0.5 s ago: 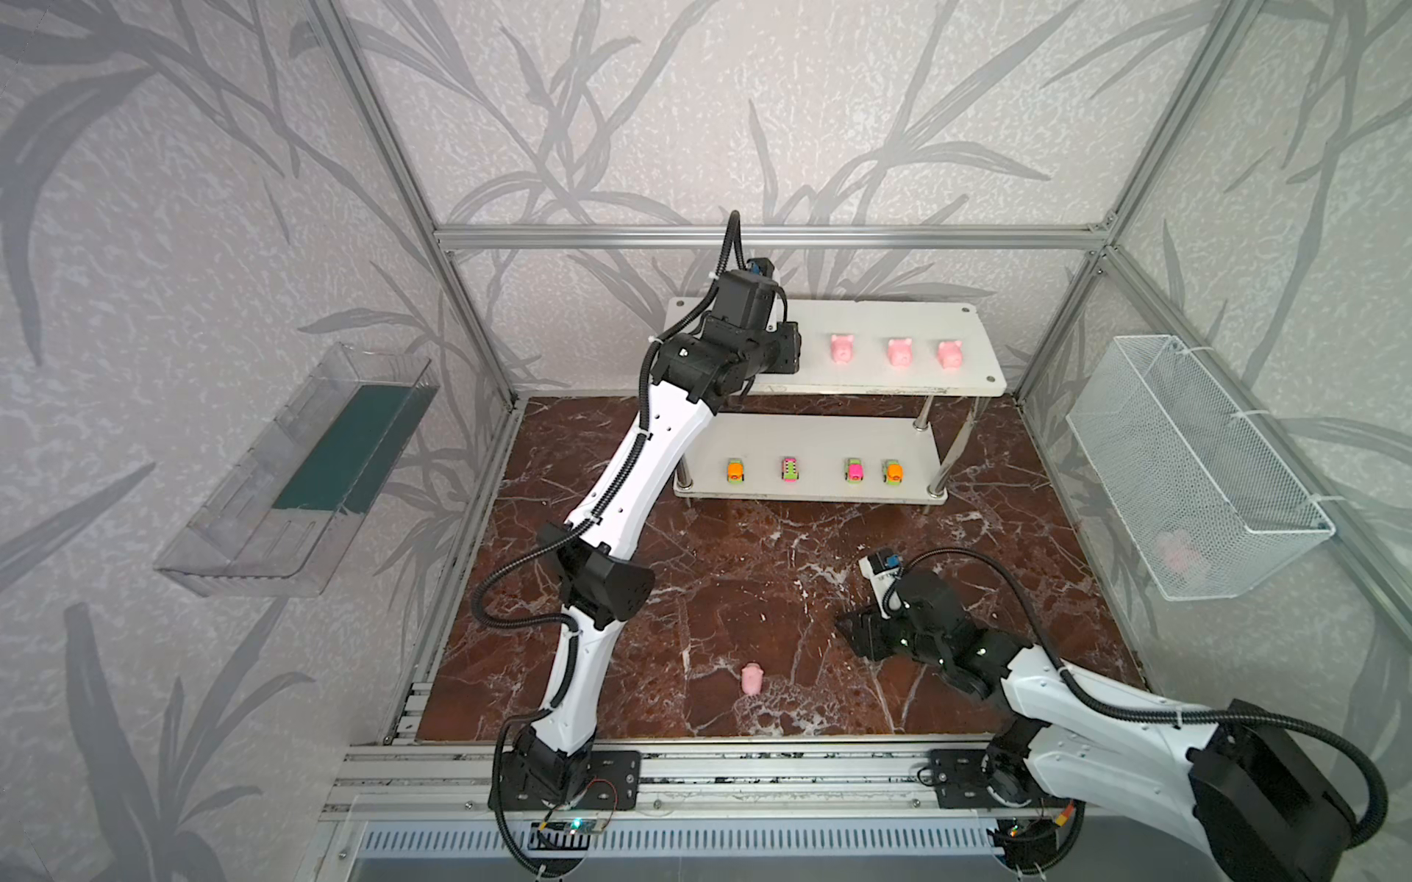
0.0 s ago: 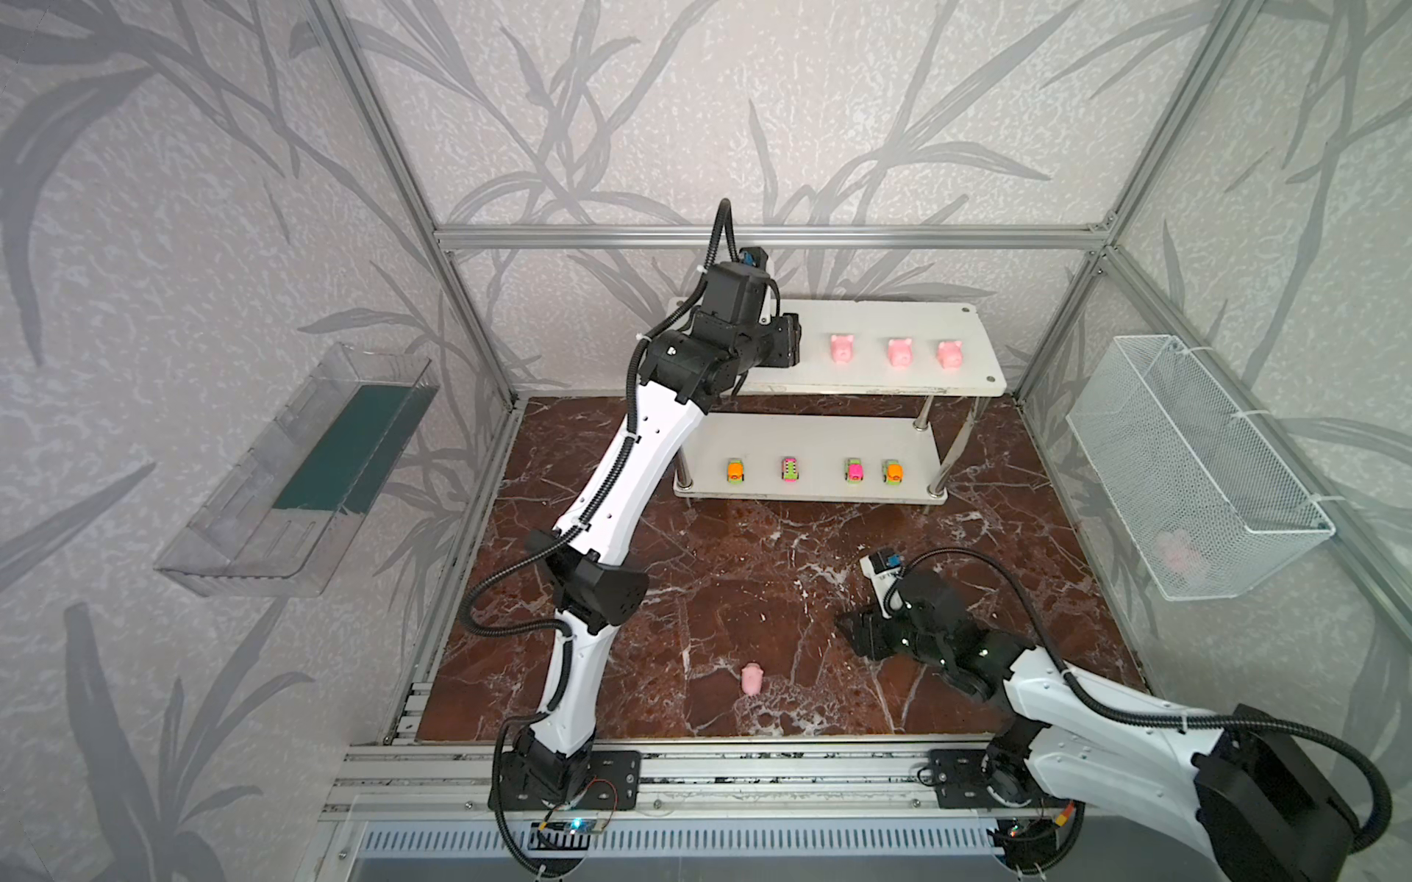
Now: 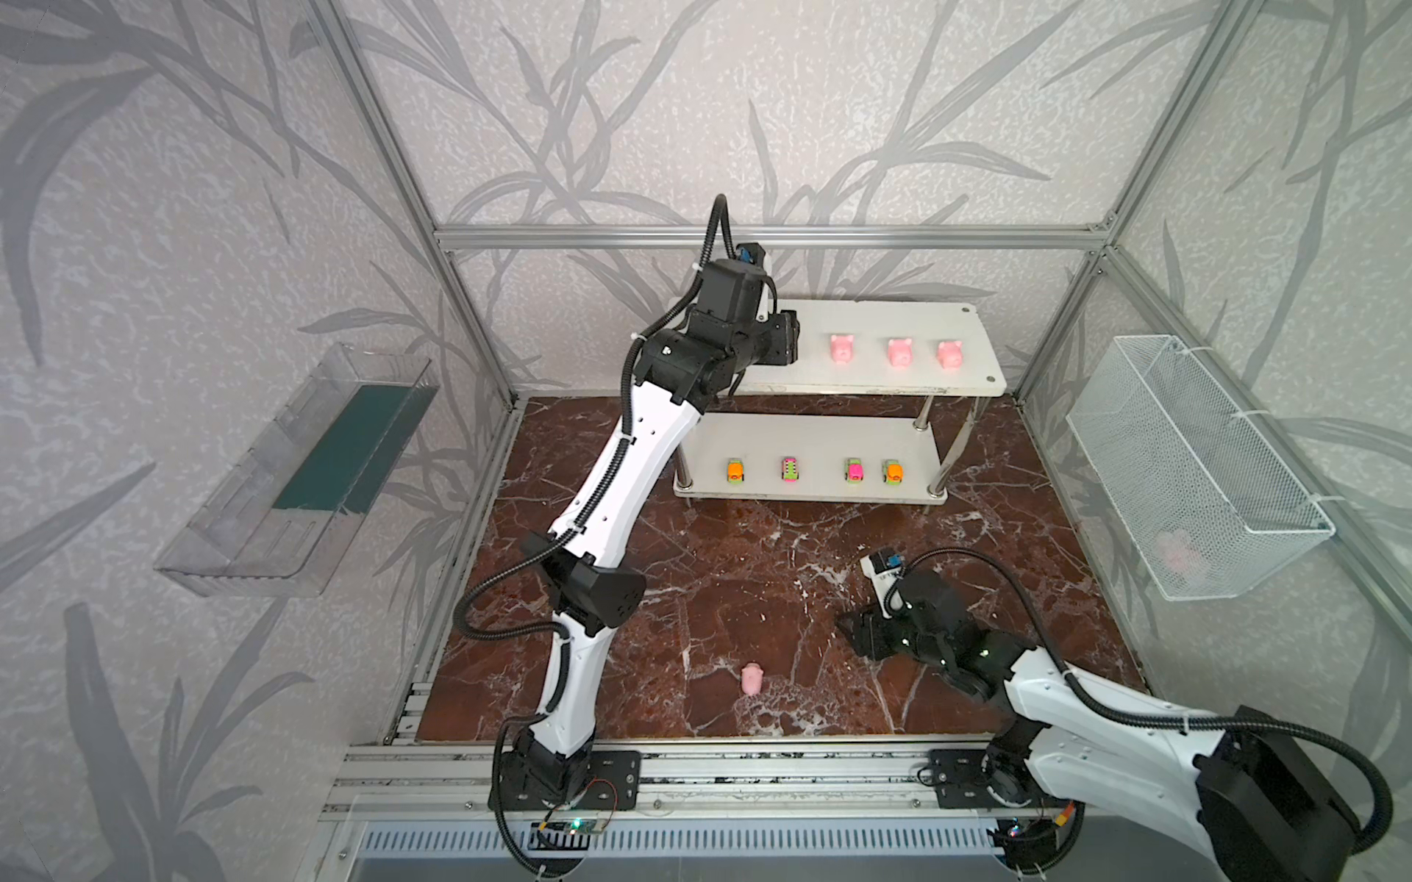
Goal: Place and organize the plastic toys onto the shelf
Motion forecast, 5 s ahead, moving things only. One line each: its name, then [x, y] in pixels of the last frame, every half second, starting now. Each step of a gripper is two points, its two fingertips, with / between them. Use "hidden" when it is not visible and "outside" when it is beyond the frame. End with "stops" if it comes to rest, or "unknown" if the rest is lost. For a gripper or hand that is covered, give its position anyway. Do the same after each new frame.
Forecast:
robot's left gripper: [761, 324]/[799, 325] [677, 401]/[720, 406] [696, 613]/[734, 624] [730, 658]/[768, 670] [741, 678]/[776, 689] [748, 677]/[773, 684] [741, 676]/[759, 681] [738, 622]/[757, 627] [709, 398]/[731, 399] [707, 356]/[727, 357] [706, 347]/[726, 348]

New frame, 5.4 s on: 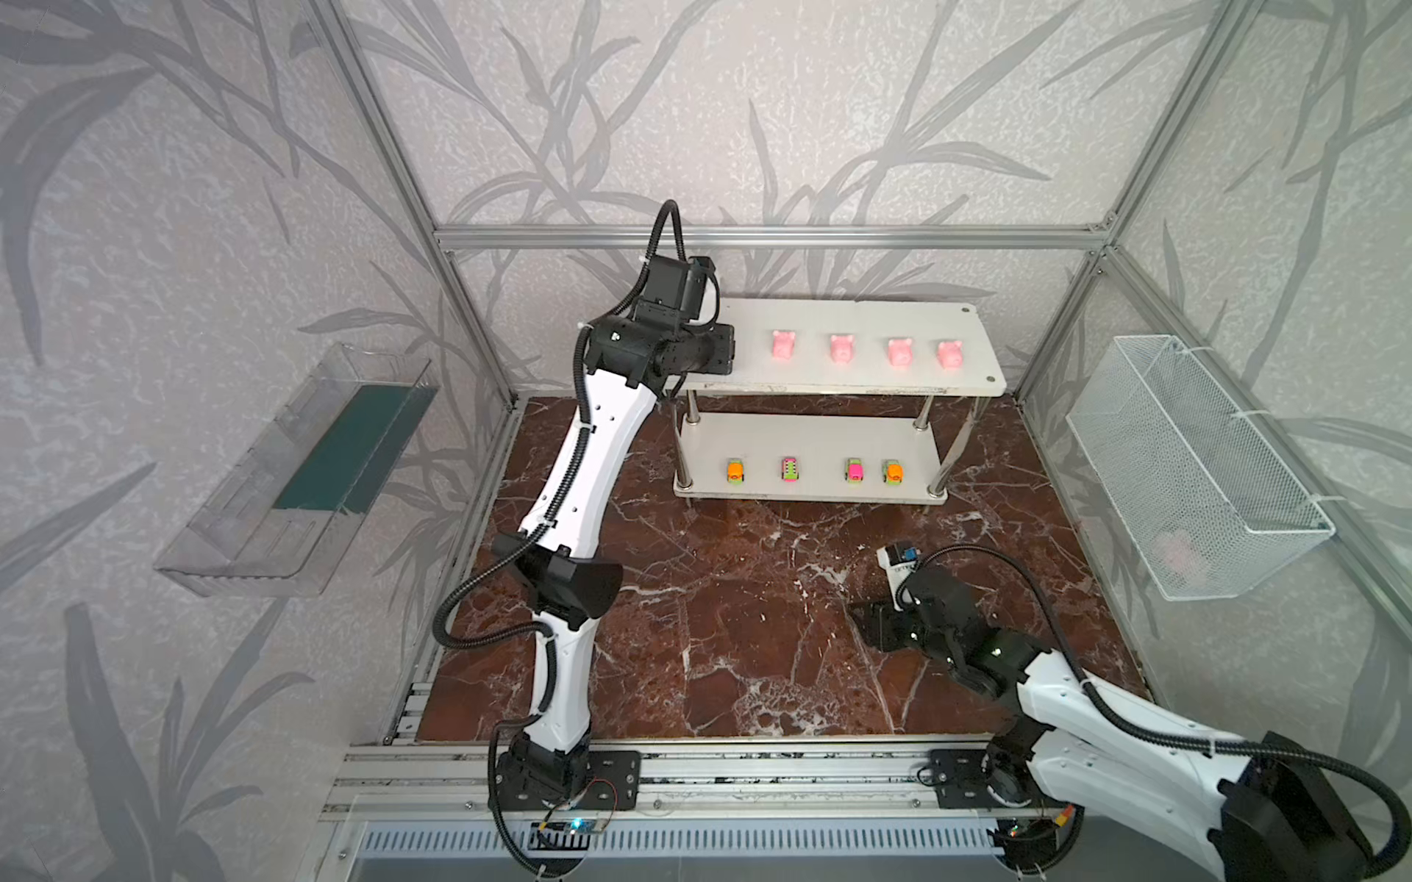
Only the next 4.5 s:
robot's left gripper: [710, 345]/[732, 347] [711, 340]/[732, 342] [709, 334]/[732, 335] [698, 327]/[740, 330] [656, 286]/[710, 287] [529, 463]/[591, 455] [531, 540]/[586, 525] [539, 529]/[592, 515] stops
robot's right gripper: [850, 608]/[877, 602] [850, 607]/[876, 602] [850, 607]/[877, 602] [851, 610]/[878, 605] [853, 607]/[880, 601] [886, 568]/[915, 562] [888, 560]/[919, 555] [916, 539]/[955, 537] [932, 525]/[970, 525] [924, 506]/[965, 505]

